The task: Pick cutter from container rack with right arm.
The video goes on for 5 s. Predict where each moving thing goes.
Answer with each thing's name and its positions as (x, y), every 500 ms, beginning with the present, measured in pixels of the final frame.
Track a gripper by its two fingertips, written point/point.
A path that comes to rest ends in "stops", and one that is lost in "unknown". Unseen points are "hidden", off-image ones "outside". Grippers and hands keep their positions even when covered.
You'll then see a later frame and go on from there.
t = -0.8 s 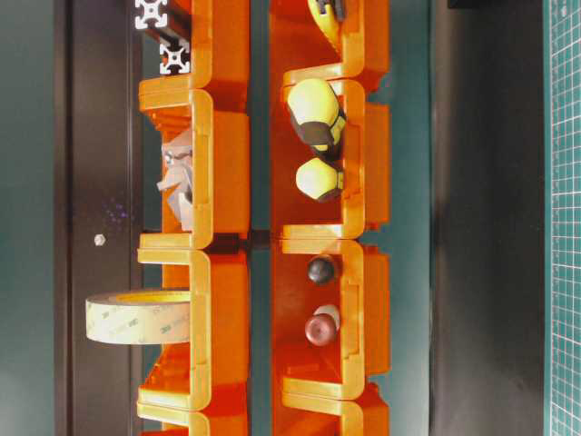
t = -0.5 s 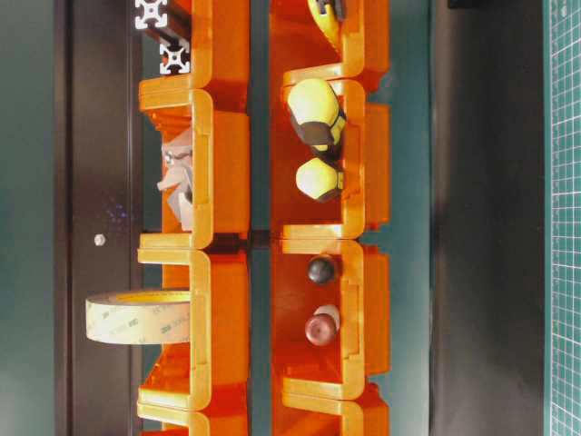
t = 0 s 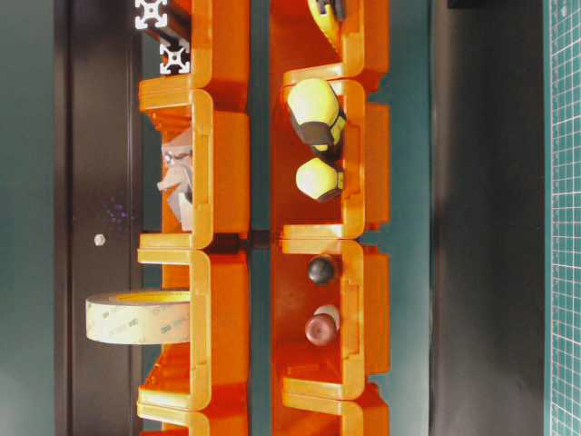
yellow utility knife: (328, 18) (328, 18) (328, 18) (328, 18) (328, 18) (328, 18) (327, 18) (320, 15) hidden hidden (397, 58)

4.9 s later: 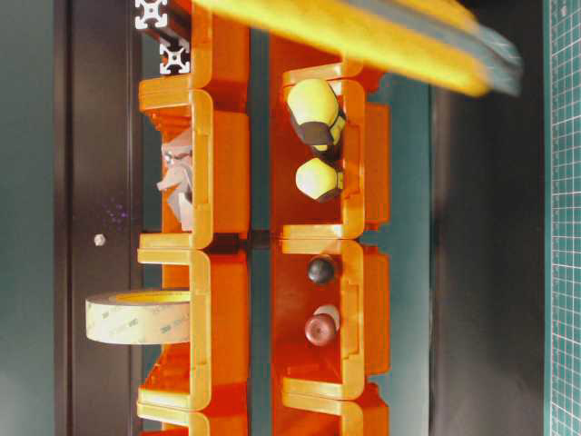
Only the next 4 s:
yellow utility knife: (381, 35) (451, 139) (521, 244) (562, 212) hidden hidden hidden hidden hidden
black robot gripper: outside outside (522, 287)/(563, 263) (566, 245)/(577, 202) (579, 214)/(579, 176) (578, 188)/(578, 163) (271, 140)/(294, 98) outside outside

